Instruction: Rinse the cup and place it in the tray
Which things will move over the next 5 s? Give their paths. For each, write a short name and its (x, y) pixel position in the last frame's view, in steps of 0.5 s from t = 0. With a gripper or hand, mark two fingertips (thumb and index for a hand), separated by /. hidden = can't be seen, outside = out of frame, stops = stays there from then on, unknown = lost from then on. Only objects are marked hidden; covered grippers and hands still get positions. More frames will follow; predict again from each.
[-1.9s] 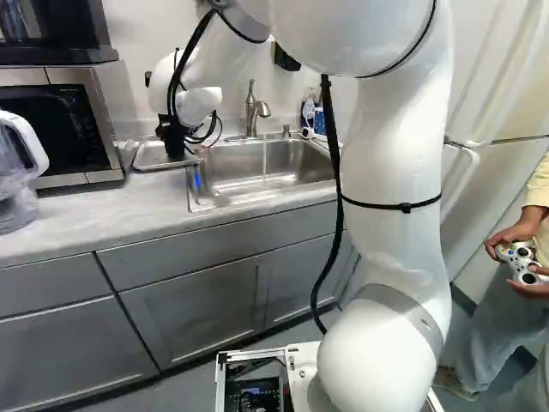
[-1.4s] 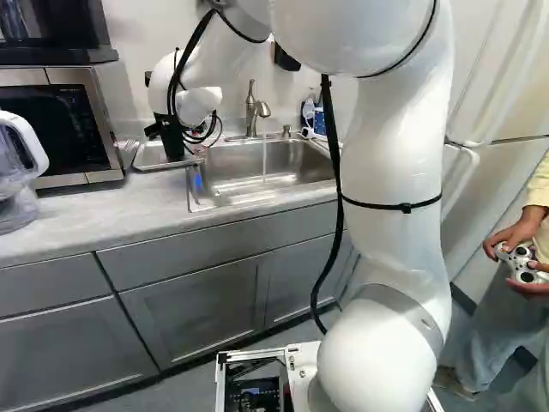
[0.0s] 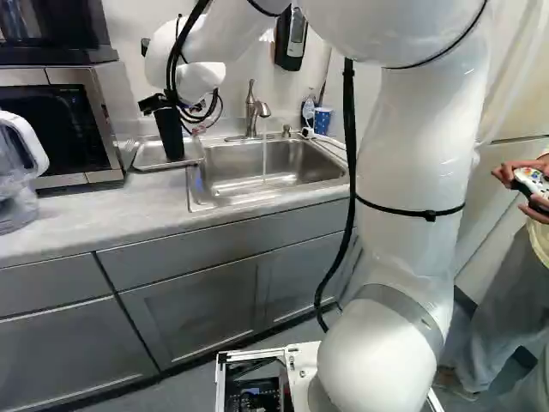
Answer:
white game controller: (534, 185) (540, 179) (546, 191) hidden hidden hidden hidden hidden hidden (547, 187) (547, 188)
robot gripper: (145, 114)/(190, 109) (147, 103)/(193, 97) (160, 93)/(207, 88) (175, 84)/(222, 80) (192, 83)/(238, 80) (209, 83)/(255, 80) (225, 83)/(271, 81) (239, 83)/(286, 82) (244, 79)/(290, 77) (237, 72)/(282, 70) (227, 69)/(271, 67)
hand on the left: (511, 179)/(506, 186) (518, 170)/(514, 180) (536, 186)/(534, 192) outside outside outside outside outside outside (534, 184)/(528, 191) (534, 185)/(528, 192)
hand on the right: (531, 197)/(518, 206) (539, 189)/(525, 198) (545, 196)/(531, 203) outside outside outside outside outside outside (547, 209)/(537, 215) (547, 210)/(536, 217)

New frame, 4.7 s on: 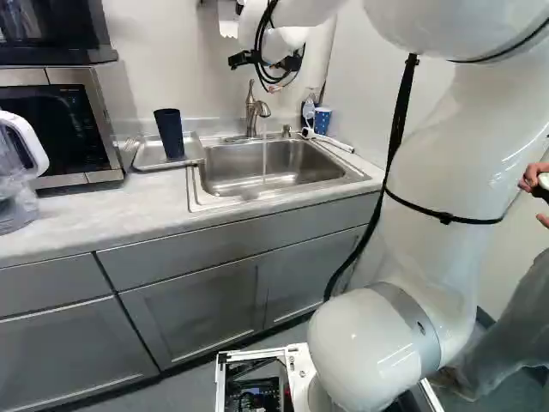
robot gripper: (233, 70)/(278, 68) (223, 69)/(267, 67) (220, 71)/(264, 70) (216, 76)/(260, 75) (216, 81)/(260, 78) (216, 82)/(260, 79) (218, 85)/(262, 82) (219, 85)/(263, 83) (216, 83)/(260, 81) (220, 96)/(262, 93) (224, 109)/(264, 105)

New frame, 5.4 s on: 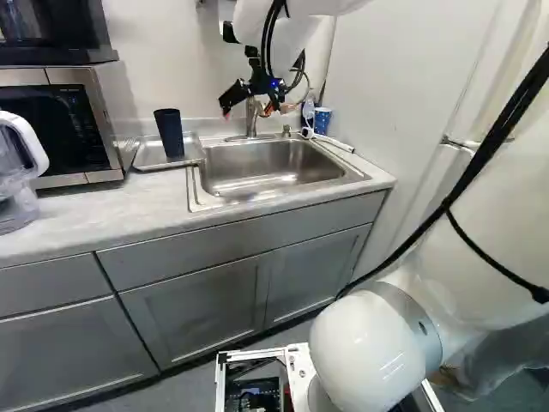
dark blue cup: (170, 134) (170, 134) (170, 134) (171, 133) (172, 131) (184, 127) (195, 122) (216, 117) (227, 114) stops
metal faucet handle: (252, 91) (252, 91) (252, 91) (252, 90) (252, 89) (258, 89) (264, 89) (280, 89) stops
white game controller: hidden hidden hidden hidden hidden hidden (495, 182) hidden (493, 179) (471, 174) hidden
robot gripper: (227, 119)/(265, 115) (236, 121)/(274, 116) (244, 122)/(282, 117) stops
hand on the left: outside outside outside outside outside outside (479, 179)/(477, 189) (488, 179)/(484, 187) (480, 177)/(479, 185) (461, 165)/(455, 176) (466, 188)/(459, 196)

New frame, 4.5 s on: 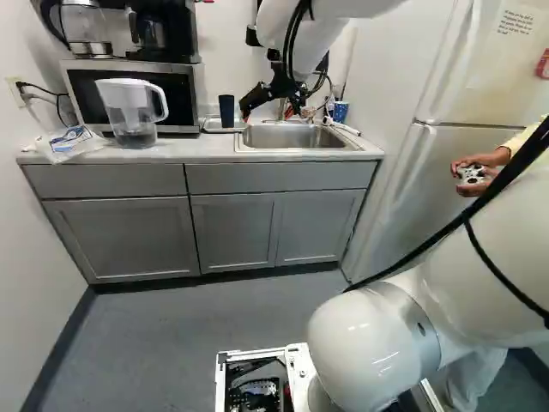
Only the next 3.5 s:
robot gripper: (246, 123)/(286, 118) (246, 124)/(286, 119) (248, 127)/(287, 122) (251, 133)/(290, 128) (257, 146)/(296, 141) (263, 161)/(302, 155) (272, 176)/(311, 170) (278, 188)/(318, 182)
hand on the left: (461, 165)/(455, 176) (466, 188)/(459, 196) (468, 202)/(461, 209) outside outside outside outside outside

